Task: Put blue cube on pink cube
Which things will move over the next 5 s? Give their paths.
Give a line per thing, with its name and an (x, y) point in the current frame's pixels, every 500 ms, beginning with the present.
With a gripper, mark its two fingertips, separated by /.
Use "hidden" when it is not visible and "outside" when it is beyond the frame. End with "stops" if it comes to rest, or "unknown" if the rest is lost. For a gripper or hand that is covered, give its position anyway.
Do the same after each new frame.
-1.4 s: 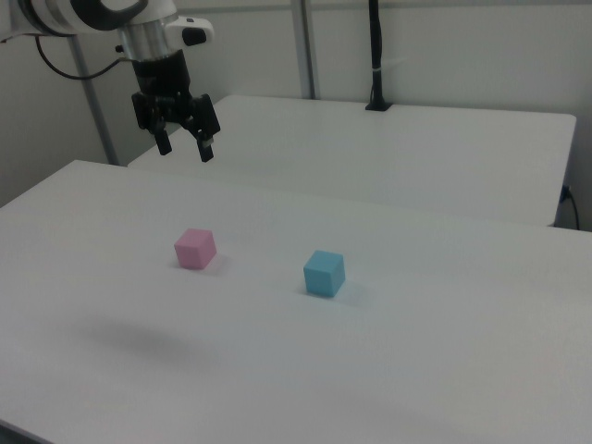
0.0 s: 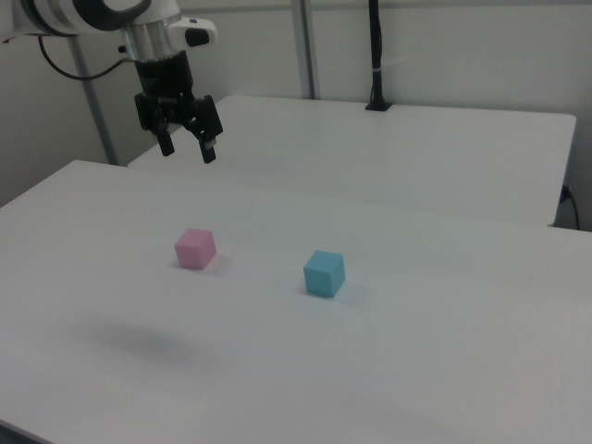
blue cube: (325, 274) (325, 274) (325, 274) (325, 274) (325, 274) (325, 273) (329, 269) (303, 234) (277, 199) (228, 176) (191, 181)
gripper: (209, 161)/(171, 155) (241, 176)/(201, 169) (297, 199)/(256, 192) (328, 233)/(289, 225) (340, 266)/(302, 259) (344, 279)/(308, 273) (341, 272)/(317, 269) (330, 233)/(304, 231) (313, 198)/(286, 196) (233, 176)/(210, 174) (190, 179)/(169, 177)

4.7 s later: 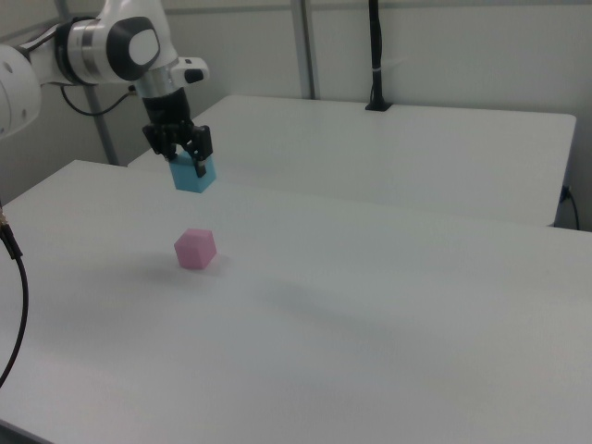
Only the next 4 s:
blue cube: (192, 171) (190, 190) (187, 209) (188, 216) (189, 223) stops
gripper: (201, 176)/(179, 173) (189, 189)/(168, 186) (195, 214)/(175, 211) (195, 222)/(175, 219) (198, 227)/(178, 225) (204, 230)/(173, 228) (203, 223)/(170, 221) (192, 197)/(158, 196) (206, 171)/(172, 168)

